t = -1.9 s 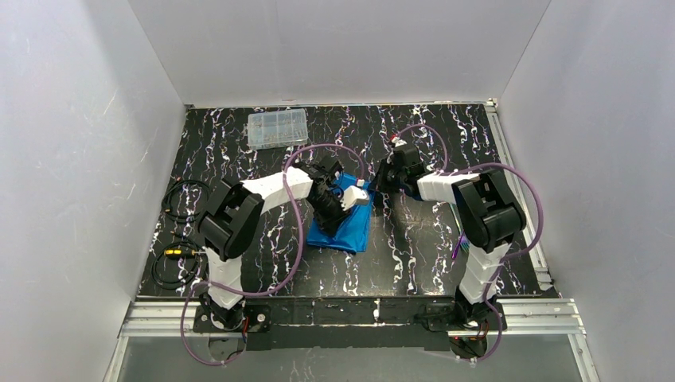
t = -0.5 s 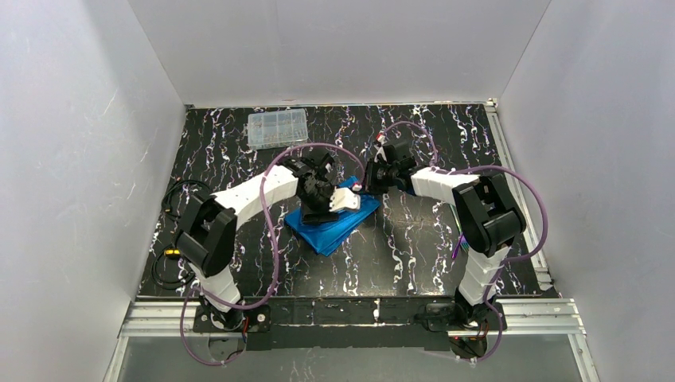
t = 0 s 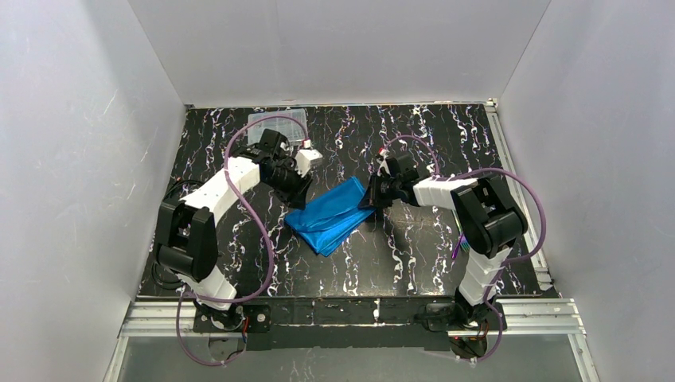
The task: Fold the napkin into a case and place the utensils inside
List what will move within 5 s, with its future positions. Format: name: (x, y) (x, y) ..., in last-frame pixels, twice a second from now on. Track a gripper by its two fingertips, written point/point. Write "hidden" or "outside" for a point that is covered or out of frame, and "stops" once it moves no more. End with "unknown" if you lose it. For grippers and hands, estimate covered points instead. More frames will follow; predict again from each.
blue cloth napkin: (333, 216) (333, 217) (334, 222) (334, 226) (334, 226) (333, 226) (332, 230) stops
left gripper: (298, 208)/(303, 209) (298, 219)/(303, 220) (295, 221)/(300, 221) (292, 223)/(296, 222) (292, 225)/(295, 224) (289, 228)/(292, 227) (287, 234)/(290, 233) (285, 233)/(288, 233) (282, 227)/(285, 227) (280, 219)/(285, 221) (255, 213)/(273, 195)
right gripper: (362, 208)/(365, 205) (365, 214)/(368, 211) (345, 207)/(349, 207) (331, 208)/(336, 209) (327, 222)/(332, 223) (323, 228)/(328, 229) (317, 224)/(323, 225) (310, 228)/(316, 229) (310, 225)/(316, 226) (321, 211)/(328, 212) (325, 196)/(338, 199)

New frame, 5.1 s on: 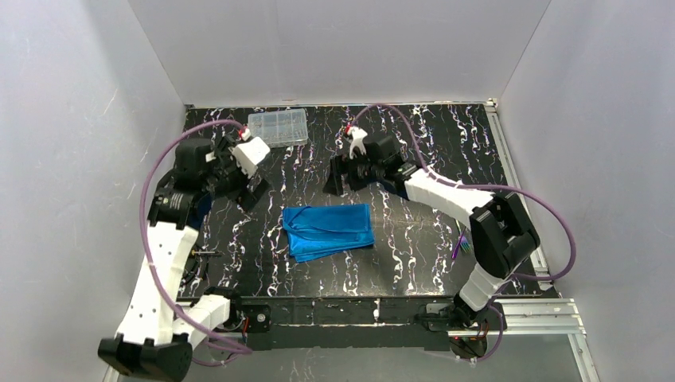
left gripper: (246, 211)/(268, 186) (272, 243)/(283, 223) (290, 258)/(298, 243) (295, 260)/(303, 248) (297, 260)/(303, 247) (300, 259)/(305, 247) (308, 256)/(313, 245) (317, 252)/(320, 243) stops
right gripper: (325, 191)/(340, 195) (347, 157)/(357, 166) (322, 197)/(334, 201) (316, 212)/(327, 217) (316, 220)/(326, 225) (316, 226)/(325, 233) (323, 222)/(327, 237) (329, 218)/(329, 241) (330, 233)/(330, 253) (321, 246)/(322, 261) (315, 250)/(316, 262)

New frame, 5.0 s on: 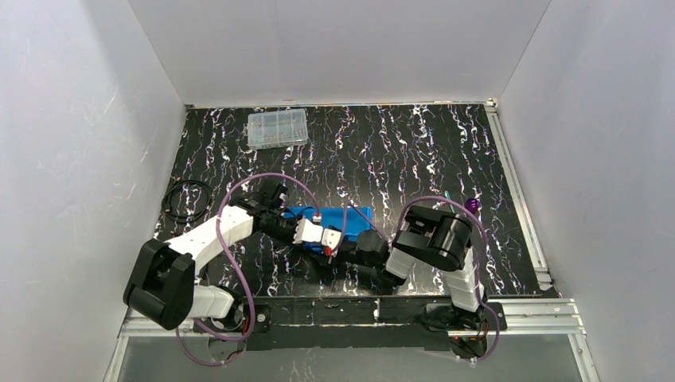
right gripper: (314, 250)/(315, 262) (313, 251)/(313, 261) (311, 251)/(311, 260) (311, 251)/(311, 260) (312, 250)/(312, 259) (313, 248)/(313, 255) (314, 246)/(314, 253) (314, 244)/(315, 250) (313, 242)/(314, 249) stops

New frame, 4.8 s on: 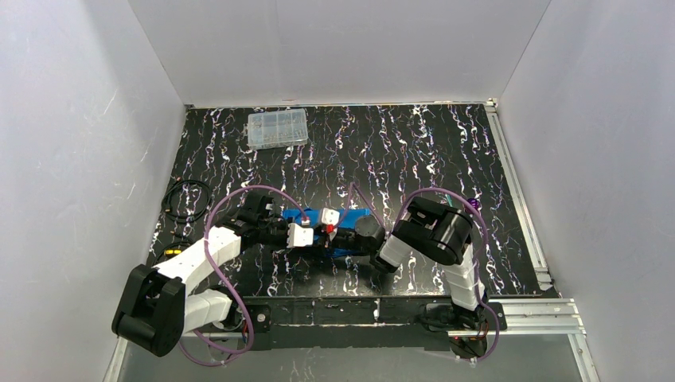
left gripper: (317, 246)/(319, 240) (317, 246)/(319, 240) (317, 246)/(319, 240) (285, 238)/(298, 223) (272, 228)/(294, 211) (278, 231)/(299, 214) (288, 235)/(308, 220) (289, 229)/(309, 214) (290, 226)/(305, 215) (291, 223)/(302, 215) (293, 225)/(299, 219)

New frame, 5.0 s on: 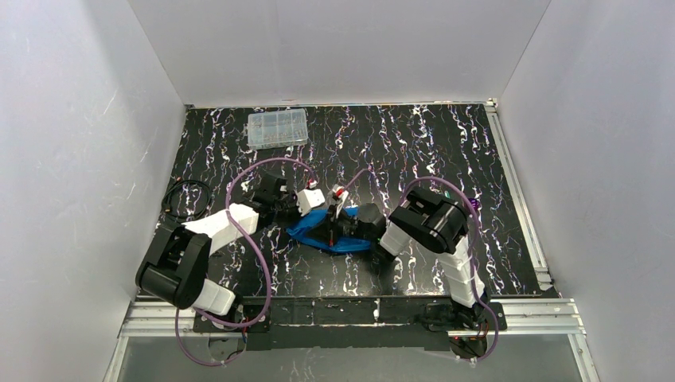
left gripper: (293, 226)/(299, 219) (292, 225)/(298, 218) (292, 225)/(298, 219) (291, 224)/(298, 219) (291, 223)/(297, 218) (289, 223)/(296, 217) (292, 225)/(297, 219) (296, 227)/(300, 222) (298, 229)/(302, 223) (304, 230)/(307, 225) (310, 232)/(312, 226)
right gripper: (309, 233)/(312, 237) (308, 232)/(312, 235) (305, 227)/(309, 230) (304, 226)/(308, 229) (303, 225)/(307, 227) (302, 224)/(306, 226) (303, 222)/(307, 224) (304, 219)/(308, 222) (308, 217)/(313, 219) (319, 209)/(325, 211) (329, 202)/(337, 204)

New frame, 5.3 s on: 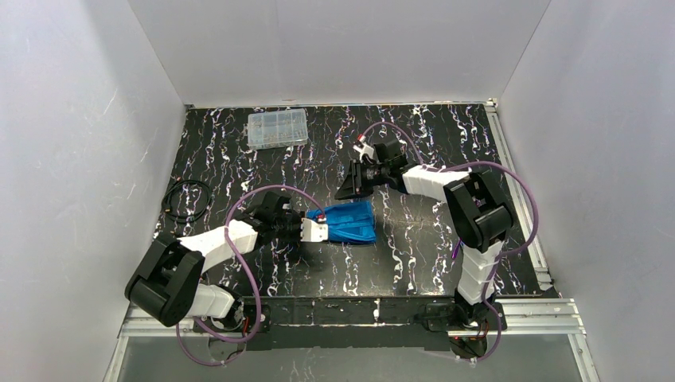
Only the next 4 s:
right gripper: (336, 196)/(345, 198) (347, 219)/(354, 220) (356, 223)/(366, 227) (361, 231)/(376, 242) (354, 244)/(364, 256) (347, 247)/(356, 256) (344, 246)/(352, 252) (343, 242)/(350, 245) (347, 237)/(353, 236)

